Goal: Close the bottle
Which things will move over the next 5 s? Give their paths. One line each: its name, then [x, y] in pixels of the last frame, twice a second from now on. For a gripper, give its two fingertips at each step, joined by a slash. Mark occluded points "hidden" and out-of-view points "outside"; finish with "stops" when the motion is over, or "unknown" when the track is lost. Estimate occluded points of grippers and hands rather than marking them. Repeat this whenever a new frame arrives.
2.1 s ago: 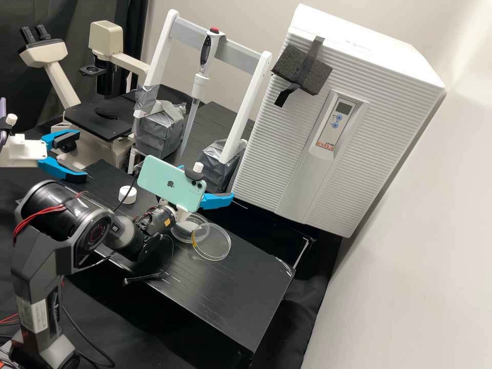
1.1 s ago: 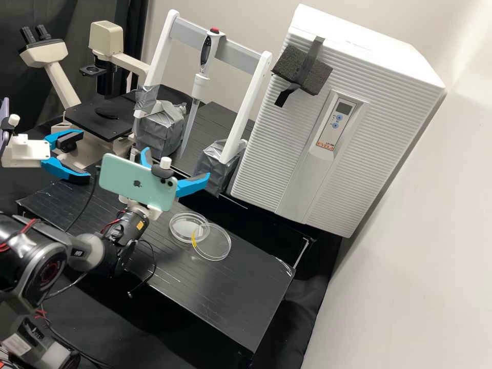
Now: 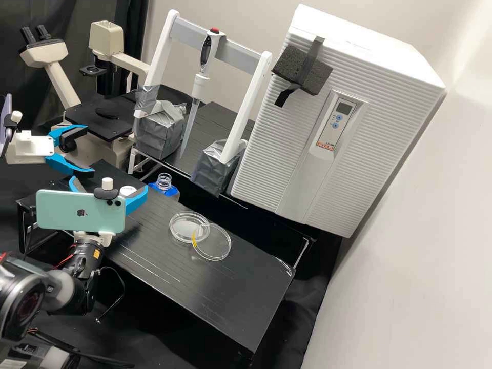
white bottle cap: [128, 194] [128, 194] [128, 194] [128, 194] [128, 194] [128, 194] [128, 194] [128, 194] [128, 194] [134, 185] [147, 164]
robot's right gripper: [149, 190]/[72, 181] [135, 190]/[115, 187] [138, 193]/[118, 190] [131, 191]/[110, 188] [143, 188]/[104, 183] [167, 197]/[97, 188] [143, 190]/[124, 187] [140, 189]/[120, 188] [139, 190]/[120, 188] [154, 169]/[135, 166] [155, 152]/[137, 150]

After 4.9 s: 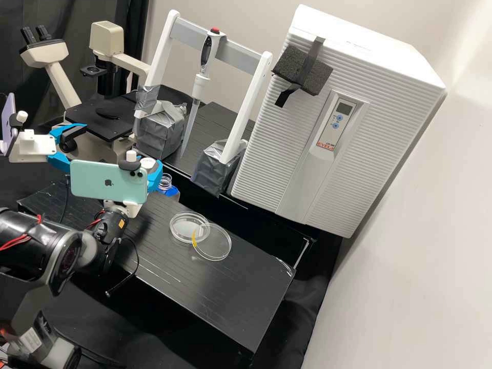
white bottle cap: [148, 166] [147, 158] [153, 166] [156, 171] [159, 172] [161, 173] stops
robot's right gripper: [157, 162]/[138, 158] [156, 154]/[137, 152] [163, 163]/[146, 160] [167, 167]/[149, 164] [168, 169]/[151, 166] [171, 168]/[153, 165] [171, 169]/[154, 165] [170, 172]/[153, 169] [170, 174]/[152, 170] [176, 171]/[159, 167] [175, 174]/[158, 168]

